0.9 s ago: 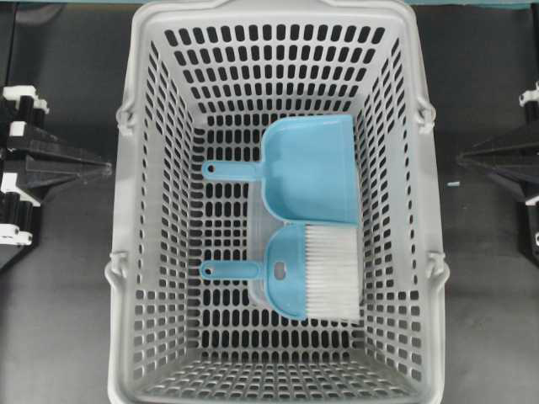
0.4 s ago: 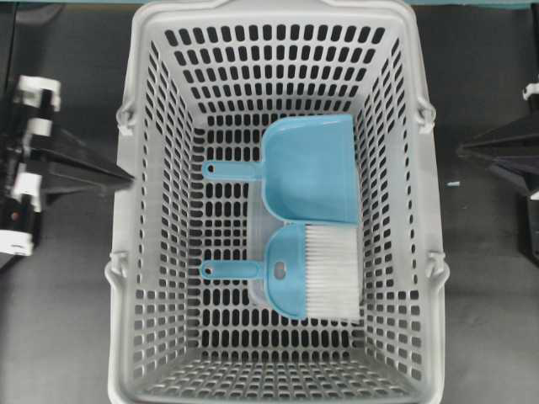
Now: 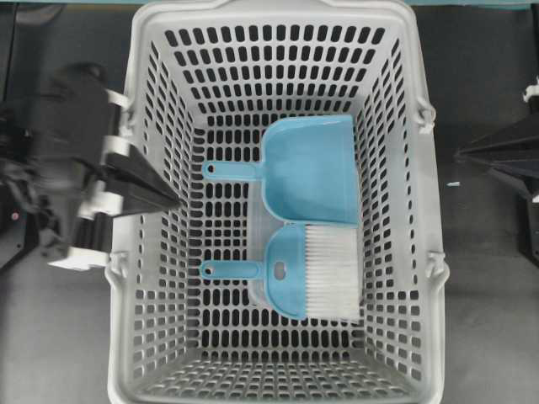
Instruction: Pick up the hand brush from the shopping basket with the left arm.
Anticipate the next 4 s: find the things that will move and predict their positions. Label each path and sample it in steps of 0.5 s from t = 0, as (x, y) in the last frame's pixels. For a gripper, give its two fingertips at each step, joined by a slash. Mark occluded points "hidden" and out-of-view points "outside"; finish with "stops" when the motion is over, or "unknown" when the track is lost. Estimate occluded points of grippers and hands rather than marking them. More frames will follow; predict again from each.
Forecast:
blue hand brush with white bristles: (296, 271) (296, 271) (296, 271) (296, 271) (296, 271) (296, 275) (300, 282) (313, 261) (319, 246)
robot's left gripper: (183, 201)/(182, 208) (220, 219)/(219, 234) (233, 218)/(228, 283) (237, 236)/(232, 297) (239, 247)/(234, 304) (238, 251)/(235, 302) (238, 274)/(236, 292) (235, 257)/(232, 280) (236, 237)/(234, 262)
robot's right gripper: (476, 170)/(475, 155) (477, 204)/(470, 129) (477, 205)/(470, 129) (477, 207)/(470, 132) (477, 209)/(470, 134) (475, 211)/(469, 137) (477, 211)/(470, 138) (483, 210)/(476, 137) (487, 209)/(479, 136)

